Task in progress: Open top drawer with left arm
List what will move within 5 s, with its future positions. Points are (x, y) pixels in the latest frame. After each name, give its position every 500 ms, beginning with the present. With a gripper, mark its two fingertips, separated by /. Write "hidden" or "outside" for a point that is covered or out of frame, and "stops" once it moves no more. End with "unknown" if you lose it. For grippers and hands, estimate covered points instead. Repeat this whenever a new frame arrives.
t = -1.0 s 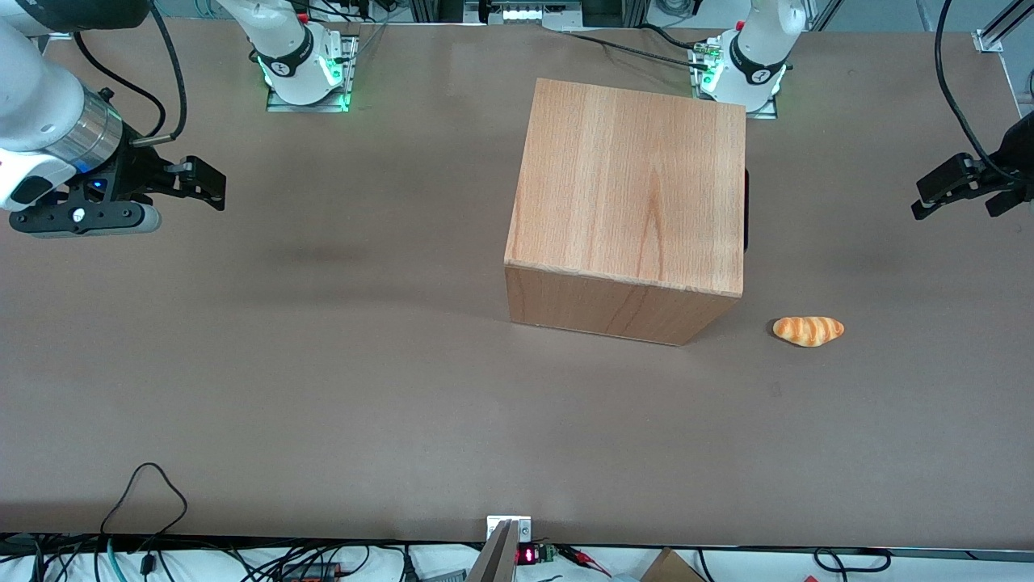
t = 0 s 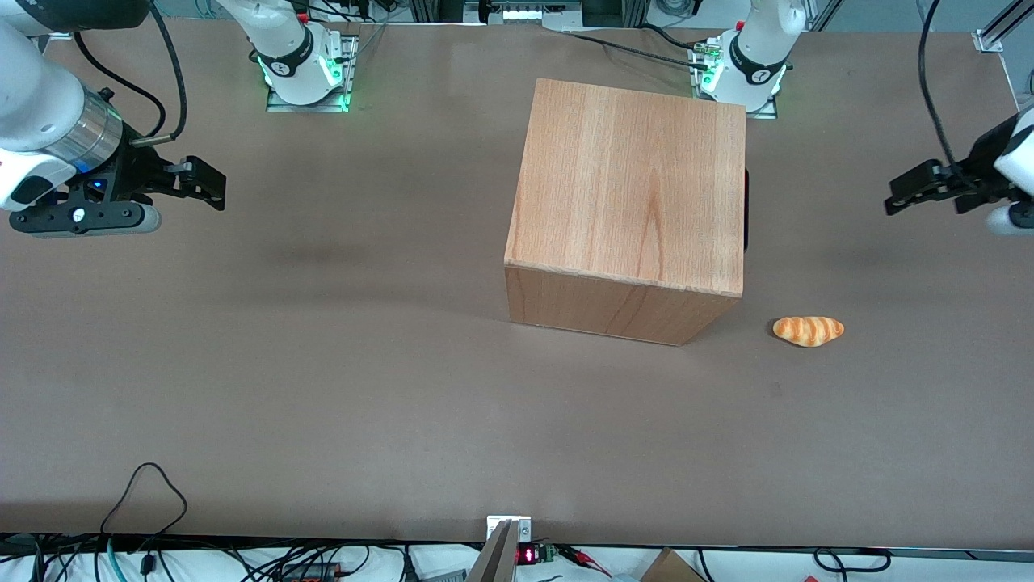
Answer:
wooden top drawer with black handle: (667, 218) (667, 218) (667, 218) (667, 218) (667, 218) (667, 218) (675, 219) (713, 223) (747, 227) (782, 230) (811, 233)
right gripper: (890, 188)/(887, 209) (832, 197)/(828, 214) (772, 208)/(769, 223) (750, 210)/(748, 223) (745, 210)/(743, 222) (745, 210)/(745, 220) (751, 213)/(751, 221) (787, 224)/(787, 232) (825, 230)/(825, 238) (863, 236)/(862, 244) (899, 240)/(896, 248)

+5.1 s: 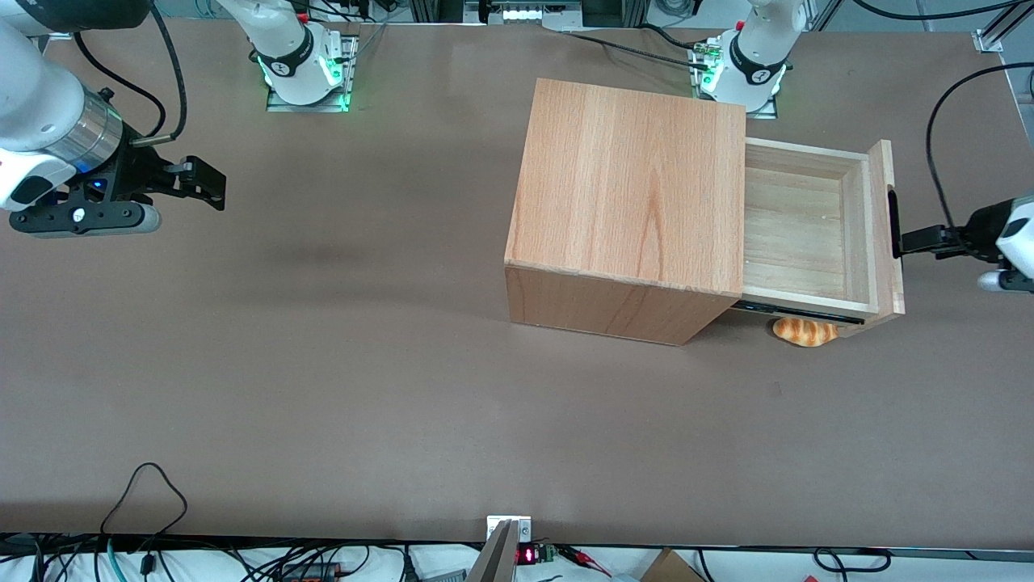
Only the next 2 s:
right gripper: (902, 239)/(898, 247) (946, 227)/(931, 240) (937, 221)/(926, 239) (922, 193)/(915, 217) (917, 172)/(912, 199)

